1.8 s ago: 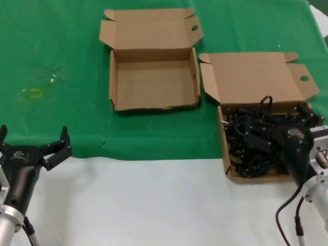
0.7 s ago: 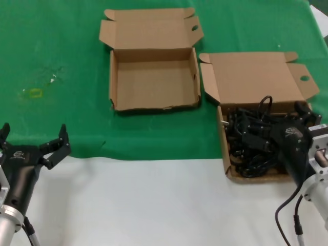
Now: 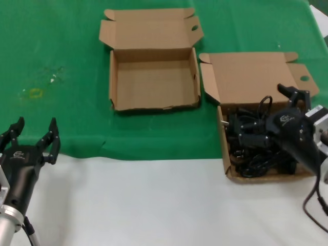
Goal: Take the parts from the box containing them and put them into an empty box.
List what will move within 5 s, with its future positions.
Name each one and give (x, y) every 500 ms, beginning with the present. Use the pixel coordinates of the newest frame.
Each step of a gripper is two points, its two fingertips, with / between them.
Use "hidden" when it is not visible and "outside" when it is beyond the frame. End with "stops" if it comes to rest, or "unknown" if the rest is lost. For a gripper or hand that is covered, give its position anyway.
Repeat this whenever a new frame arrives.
black bundled power cord: (266, 127) (266, 127) (266, 127) (266, 127) (266, 127) (266, 127) (266, 127) (264, 124) (260, 114) (235, 90) (200, 68)
robot's left gripper: (17, 125)/(51, 124) (28, 122)/(42, 122) (33, 122)/(38, 121) stops
robot's right gripper: (235, 116)/(279, 88) (250, 142)/(274, 95) (283, 160)/(279, 107) (299, 156)/(282, 108) (291, 147)/(275, 101) (288, 148)/(274, 107) (278, 142)/(270, 118) (274, 135)/(270, 123) (272, 119)/(270, 111) (251, 93)/(249, 85) (207, 71)/(206, 63)

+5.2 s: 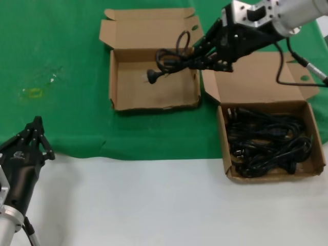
black bundled power cord: (183, 61) (166, 56) (159, 60) (158, 59) (159, 70) (160, 76) stops
robot's left gripper: (33, 122)/(37, 121) (33, 122)/(37, 121) (33, 122)/(37, 121) (33, 122)/(37, 121) (33, 122)/(37, 121) (33, 122)/(37, 121) (32, 122)/(39, 122) (26, 123)/(44, 122) (12, 126)/(55, 125) (5, 129)/(60, 128) (2, 130)/(62, 129)
robot's right gripper: (193, 65)/(192, 57) (174, 62)/(174, 54) (165, 67)/(165, 60) (163, 66)/(163, 58) (161, 65)/(161, 53) (159, 60)/(163, 32) (158, 69)/(164, 29) (139, 98)/(154, 55) (136, 113)/(161, 75) (155, 117)/(191, 88) (196, 118)/(238, 100)

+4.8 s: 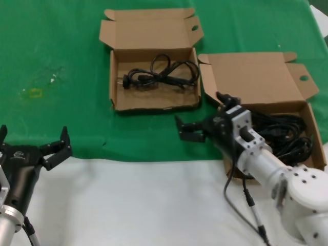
robot's right gripper: (178, 118)/(217, 96) (227, 119)/(275, 106) (245, 119)/(294, 109) stops

